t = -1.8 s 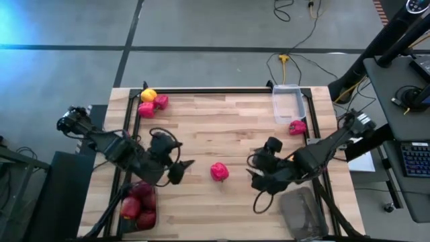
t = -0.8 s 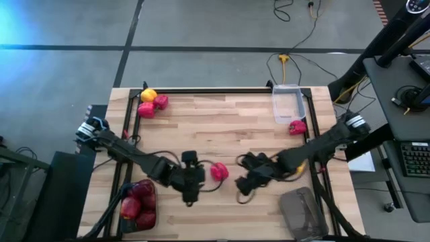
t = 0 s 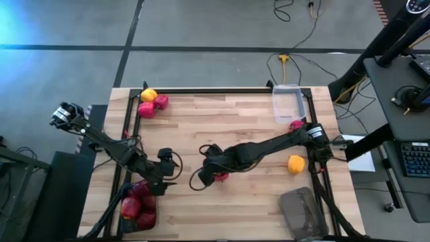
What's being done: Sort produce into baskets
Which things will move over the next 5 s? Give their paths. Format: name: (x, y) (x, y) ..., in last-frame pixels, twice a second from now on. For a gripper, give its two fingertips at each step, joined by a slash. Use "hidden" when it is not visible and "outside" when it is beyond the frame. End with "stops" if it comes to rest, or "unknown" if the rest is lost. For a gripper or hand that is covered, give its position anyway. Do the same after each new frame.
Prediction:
red bell pepper: (220, 173) (220, 173) (224, 182) (232, 192) hidden hidden hidden hidden hidden hidden (293, 208)
robot's left gripper: (179, 168)/(177, 183) (176, 165)/(173, 180) (174, 161)/(172, 176) (174, 160)/(172, 175) (177, 163)/(175, 178) (182, 165)/(180, 180) (183, 158)/(182, 174) (185, 152)/(187, 168) (199, 160)/(203, 174) (179, 162)/(186, 179) (166, 160)/(173, 175)
robot's right gripper: (204, 172)/(215, 162) (204, 171)/(217, 161) (211, 173)/(225, 165) (221, 192)/(233, 179) (233, 203)/(231, 185) (238, 198)/(236, 181) (242, 195)/(240, 181) (273, 203)/(274, 188) (298, 220)/(298, 204) (298, 218)/(298, 201) (287, 192)/(290, 174)

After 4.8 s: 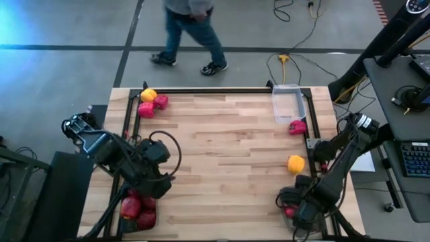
red bell pepper: (298, 128) (298, 128) (298, 128) (298, 128) (298, 129) (298, 131) (299, 133) (293, 136) (277, 139) (265, 162) hidden
robot's left gripper: (168, 162)/(175, 178) (167, 146)/(174, 161) (189, 135)/(194, 149) (184, 134)/(187, 149) (183, 122)/(188, 135) (181, 119)/(186, 133) (182, 117)/(187, 131) (181, 117)/(187, 130) (175, 117)/(182, 130) (181, 128)/(184, 142) (183, 143)/(186, 156)
robot's right gripper: (295, 216)/(296, 198) (283, 157)/(292, 143) (284, 131)/(300, 129) (291, 123)/(307, 126) (298, 118)/(313, 124) (289, 124)/(304, 127) (290, 129)/(305, 131) (284, 133)/(297, 134) (265, 131)/(276, 131) (252, 162)/(262, 158) (280, 202)/(290, 195)

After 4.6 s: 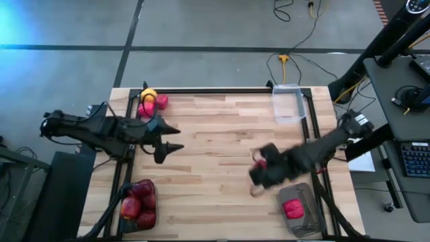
red bell pepper: (262, 166) hidden hidden hidden (306, 222) stops
red bell pepper: (161, 102) (161, 102) (161, 102) (161, 102) (161, 102) (161, 102) (161, 102) (161, 102) (161, 102) (162, 102) (170, 105)
robot's left gripper: (181, 132)/(184, 146) (185, 144)/(187, 157) (186, 155)/(186, 170) (180, 153)/(178, 170) (169, 143)/(169, 157) (157, 106)/(167, 117) (154, 100)/(166, 102) (156, 100)/(171, 101) (157, 93)/(172, 96) (155, 98)/(169, 102) (164, 102)/(174, 106)
robot's right gripper: (257, 172)/(267, 166) (282, 205)/(293, 198) (302, 223)/(314, 214) (309, 232)/(321, 218) (274, 203)/(286, 189) (227, 142)/(239, 131) (222, 108)/(226, 93) (226, 97)/(229, 83) (224, 99)/(227, 86) (234, 104)/(236, 91) (241, 120)/(247, 107)

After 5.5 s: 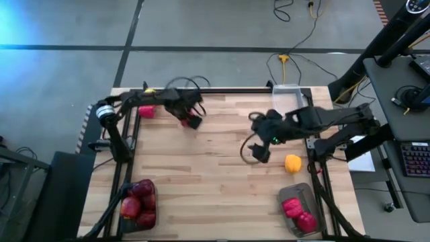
red bell pepper: (188, 120) (216, 146) (218, 152) (217, 152) (233, 159) (282, 190) (296, 197) (300, 196) stops
robot's left gripper: (183, 118)/(191, 123) (219, 147)/(223, 157) (205, 150)/(210, 165) (174, 138)/(183, 150) (166, 118)/(178, 129) (186, 125)/(195, 138) (188, 126)/(196, 139) (185, 124)/(195, 136) (155, 113)/(168, 117) (138, 107)/(153, 107) (140, 108)/(154, 109)
robot's right gripper: (248, 146)/(254, 130) (246, 156)/(243, 138) (229, 165)/(225, 149) (219, 158)/(215, 144) (224, 161)/(225, 151) (284, 196)/(289, 185) (299, 199)/(304, 187) (300, 205)/(307, 190) (271, 171)/(281, 157) (237, 145)/(243, 128) (236, 144)/(240, 127)

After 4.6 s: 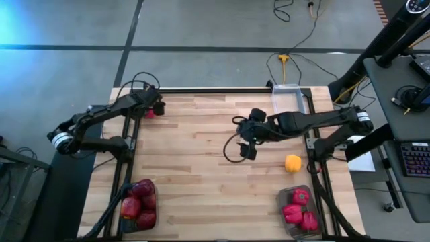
red bell pepper: (148, 110) (148, 110) (148, 110) (152, 111) (169, 116) (174, 121) (178, 124) (185, 126) (200, 132) (207, 135) (207, 135)
robot's left gripper: (138, 109)/(153, 108) (140, 111)/(155, 111) (139, 112)/(155, 112) (141, 114)/(153, 114) (165, 124)/(173, 127) (188, 132)/(195, 136) (174, 123)/(186, 126) (166, 118)/(178, 117) (197, 119)/(206, 118) (193, 98)/(198, 100) (176, 107)/(177, 114)
robot's right gripper: (237, 142)/(242, 126) (236, 144)/(239, 128) (235, 141)/(239, 125) (234, 141)/(238, 125) (234, 141)/(238, 125) (234, 140)/(238, 124) (233, 140)/(238, 124) (233, 142)/(237, 127) (232, 145)/(236, 129) (223, 143)/(227, 127) (207, 136)/(214, 122)

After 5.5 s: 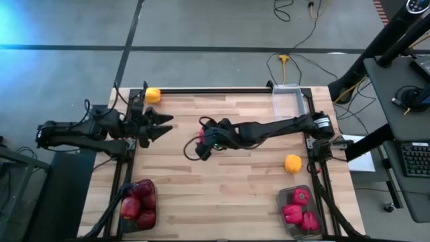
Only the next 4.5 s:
red bell pepper: (207, 135) (207, 135) (207, 136) (209, 140) (211, 141) (222, 138) (223, 133) (223, 132) (221, 131) (218, 131)
robot's left gripper: (173, 117)/(173, 126) (168, 118)/(166, 127) (165, 119)/(164, 128) (165, 121)/(165, 130) (165, 126)/(163, 136) (172, 131)/(170, 142) (177, 131)/(178, 140) (176, 126)/(176, 137) (179, 135)/(176, 146) (180, 147)/(174, 160)
robot's right gripper: (197, 143)/(208, 131) (194, 126)/(209, 117) (198, 129)/(212, 123) (200, 136)/(214, 132) (202, 145)/(208, 130) (215, 147)/(206, 134) (219, 141)/(219, 125) (212, 129)/(226, 120) (217, 133)/(231, 128) (215, 136)/(225, 132)

